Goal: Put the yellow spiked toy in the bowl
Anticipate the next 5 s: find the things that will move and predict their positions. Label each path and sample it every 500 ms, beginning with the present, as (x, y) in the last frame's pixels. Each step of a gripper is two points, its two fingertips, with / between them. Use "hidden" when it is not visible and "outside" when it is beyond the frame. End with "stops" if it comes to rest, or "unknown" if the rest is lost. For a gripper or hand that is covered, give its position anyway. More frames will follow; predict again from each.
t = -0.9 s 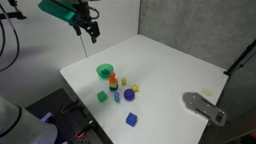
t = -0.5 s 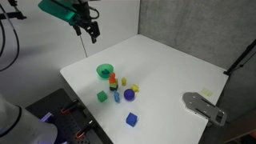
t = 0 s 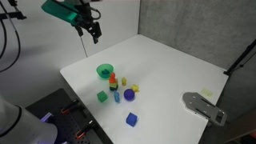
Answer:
yellow spiked toy: (135, 88) (135, 88) (135, 88) (135, 88) (135, 88) (135, 88) (135, 88) (135, 88) (135, 88) (136, 88) (137, 81)
gripper: (95, 44)/(82, 37) (107, 46)/(94, 39) (120, 56)/(109, 50) (131, 68)/(121, 61) (138, 74)/(128, 69) (142, 81)/(132, 77) (141, 88)/(131, 84) (138, 88)/(131, 84) (136, 87)/(132, 85) (136, 87)/(134, 86) (137, 83)/(136, 82)

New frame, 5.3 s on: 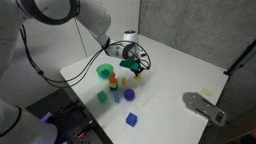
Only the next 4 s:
yellow spiked toy: (137, 78) (132, 63) (116, 60) (107, 64) (106, 72) stops
gripper: (138, 76)/(137, 76) (132, 61)/(132, 61) (116, 58)/(115, 58) (108, 61)/(107, 61) (106, 60)/(102, 60) (116, 55)/(107, 52) (127, 49)/(117, 46) (128, 48)/(118, 44) (123, 53)/(114, 45)

